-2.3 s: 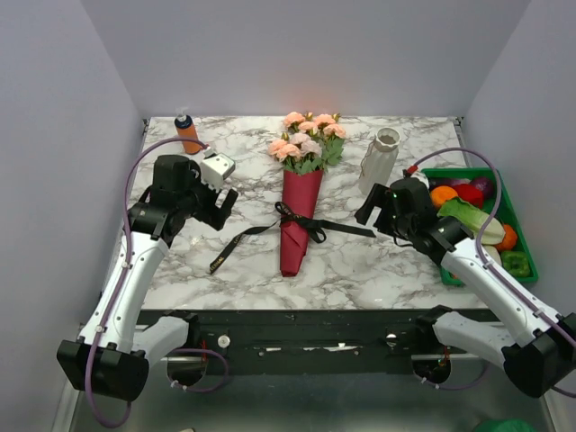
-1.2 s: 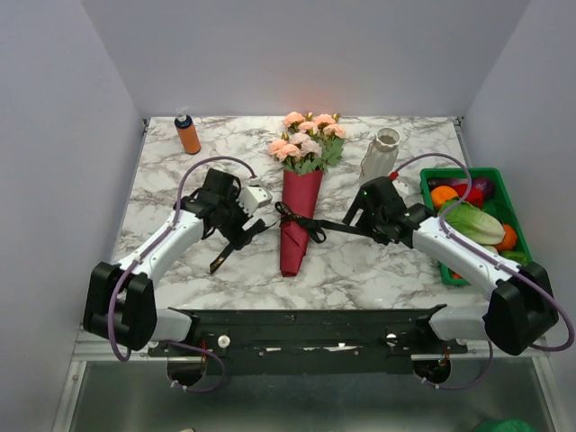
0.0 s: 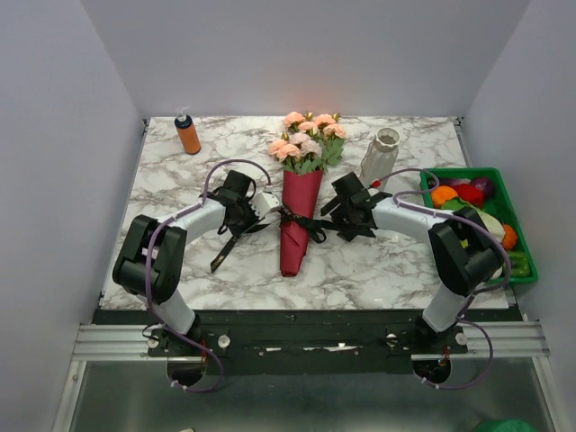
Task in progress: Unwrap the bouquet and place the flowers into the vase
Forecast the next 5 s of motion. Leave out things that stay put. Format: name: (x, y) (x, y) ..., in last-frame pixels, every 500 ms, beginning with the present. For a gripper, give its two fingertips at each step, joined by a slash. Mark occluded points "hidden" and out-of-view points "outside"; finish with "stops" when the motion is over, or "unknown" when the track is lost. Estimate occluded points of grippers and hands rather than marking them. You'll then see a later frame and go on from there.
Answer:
black ribbon: (292, 229) (292, 225) (286, 211) (285, 221) (283, 226) stops
robot's left gripper: (245, 231)/(245, 231) (243, 219)/(243, 219) (219, 188)/(219, 188) (135, 177)/(135, 177) (138, 170)/(173, 182) (260, 206)/(277, 232) (261, 209)/(280, 231) (200, 196)/(225, 205) (193, 203)/(218, 212) (193, 207)/(218, 216) (193, 208)/(218, 218)
robot's right gripper: (324, 215)/(338, 233) (320, 226)/(320, 226) (344, 206)/(344, 206) (405, 203)/(406, 206) (419, 190)/(441, 213) (377, 217)/(394, 227) (337, 229)/(362, 231) (281, 257)/(300, 234) (287, 274)/(298, 249) (287, 260)/(296, 243) (295, 244)/(297, 243)

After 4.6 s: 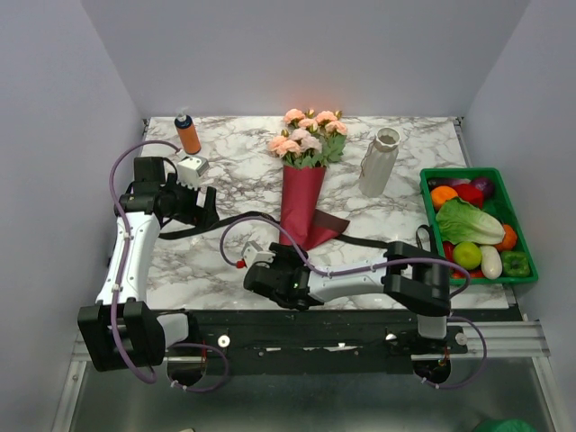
dark red wrapping paper: (306, 217) (304, 212) (303, 211) (303, 211) (304, 211) (305, 212) (308, 214) (318, 220) (328, 226) (332, 227) (335, 228)
robot's left gripper: (193, 208)/(218, 218) (193, 207)/(218, 218) (192, 206)/(217, 217) (193, 205)/(218, 217) (193, 207)/(218, 219) (193, 206)/(218, 218) (193, 205)/(217, 218) (193, 200)/(218, 213) (221, 195)/(244, 213) (217, 192)/(240, 211) (215, 194)/(239, 213)
robot's right gripper: (289, 258)/(296, 244) (300, 238)/(300, 238) (298, 254)/(330, 253) (288, 265)/(315, 248) (290, 258)/(312, 238) (290, 244)/(310, 226) (293, 214)/(323, 205) (324, 223)/(358, 229) (364, 219)/(395, 234) (358, 224)/(376, 235) (357, 221)/(375, 231)

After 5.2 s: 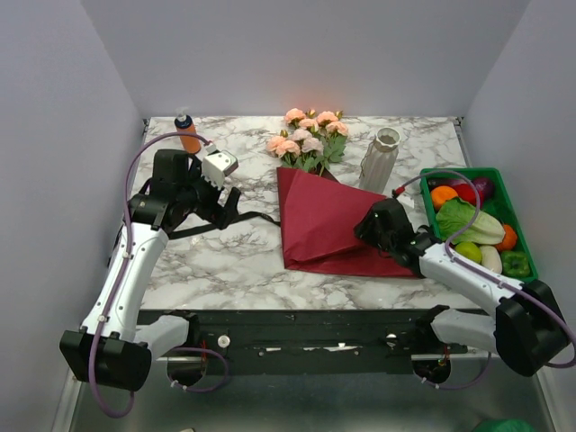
dark red wrapping paper: (336, 228) (335, 228) (321, 228) (309, 224) (314, 229) (304, 226) (304, 226) (304, 226) (304, 225) (302, 226) (297, 239)
robot's left gripper: (214, 195)/(238, 214) (203, 177)/(230, 193) (146, 152)/(184, 156) (142, 154)/(181, 158) (186, 146)/(217, 156) (246, 148)/(270, 166) (265, 170)/(283, 184) (267, 182)/(283, 196) (276, 201)/(277, 202) (269, 213)/(269, 213) (242, 272)/(241, 273)
robot's right gripper: (357, 227)/(368, 233) (331, 197)/(331, 197) (242, 192)/(242, 192) (197, 219)/(221, 210) (232, 184)/(256, 177) (314, 198)/(337, 197) (332, 204)/(354, 203) (330, 208)/(351, 205) (332, 207)/(351, 205) (340, 191)/(361, 190) (329, 187)/(350, 187)

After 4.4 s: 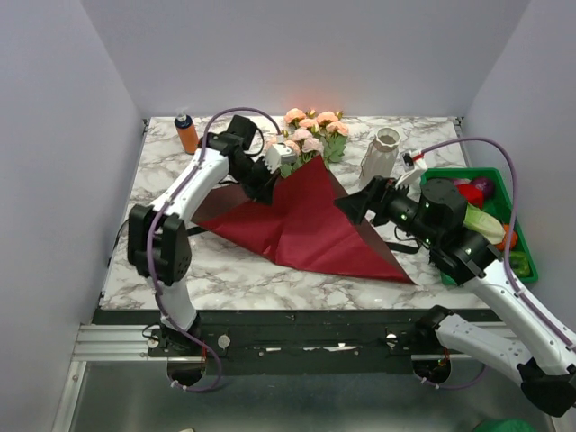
dark red wrapping paper: (303, 223) (298, 236) (293, 249) (286, 265) (285, 270) stops
peach rose stem with two blooms: (318, 167) (318, 167) (318, 167) (318, 167) (318, 167) (318, 168) (319, 168) (324, 173) (337, 116) (405, 55) (441, 29)
robot's left gripper: (272, 203)/(272, 203) (245, 268)/(245, 268) (236, 250)/(232, 289) (246, 169)/(260, 210) (231, 204)/(252, 217) (220, 219)/(242, 231) (220, 217)/(242, 229) (216, 218)/(238, 230) (213, 218)/(235, 229) stops
robot's right gripper: (336, 199)/(357, 197) (333, 180)/(355, 180) (319, 213)/(341, 211) (315, 181)/(337, 182) (301, 178)/(317, 178) (313, 191)/(326, 192) (312, 193)/(321, 194) (325, 201)/(325, 201) (338, 154)/(338, 154) (404, 67)/(404, 67) (438, 39)/(438, 39)

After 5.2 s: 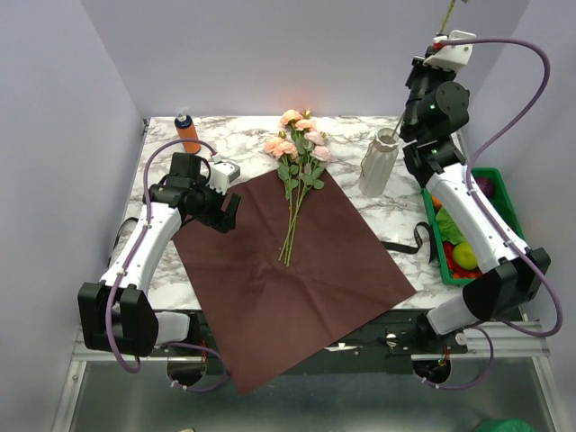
peach rose stem with two blooms: (443, 27) (414, 51) (379, 72) (364, 79) stops
pale pink rose stem: (305, 182) (305, 182) (305, 182) (305, 182) (305, 182) (305, 182) (305, 182) (305, 182) (305, 181) (301, 174) (295, 160)
robot's left gripper: (213, 213)/(234, 226) (213, 213)/(234, 226) (212, 211)/(234, 224) (209, 209)/(233, 223) (206, 208)/(230, 223) (202, 207)/(226, 222) (199, 211)/(223, 225) stops
robot's right gripper: (433, 46)/(433, 46) (408, 77)/(408, 77) (400, 114)/(421, 118) (321, 163)/(340, 162) (298, 196)/(313, 196) (305, 199)/(318, 200) (309, 196)/(321, 197) (304, 188)/(317, 190) (302, 193)/(315, 195) (312, 198)/(312, 198) (299, 180)/(299, 180)

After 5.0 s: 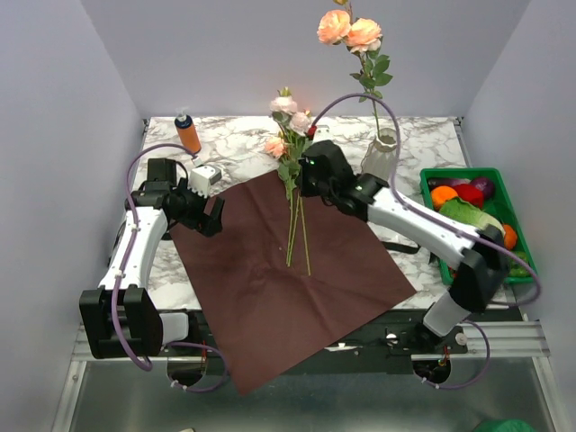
pale pink rose stem: (295, 160) (354, 120) (413, 80) (444, 58) (429, 69) (407, 105) stops
robot's left gripper: (198, 215)/(221, 228) (198, 212)/(221, 225) (200, 208)/(223, 221) stops
robot's right gripper: (299, 180)/(299, 180) (397, 104)/(397, 104) (443, 70)/(443, 70) (446, 49)/(446, 49) (421, 71)/(421, 71) (385, 95)/(418, 99) (296, 181)/(315, 177) (291, 193)/(305, 191) (296, 184)/(308, 183) (298, 188)/(308, 186) (300, 192)/(309, 191)

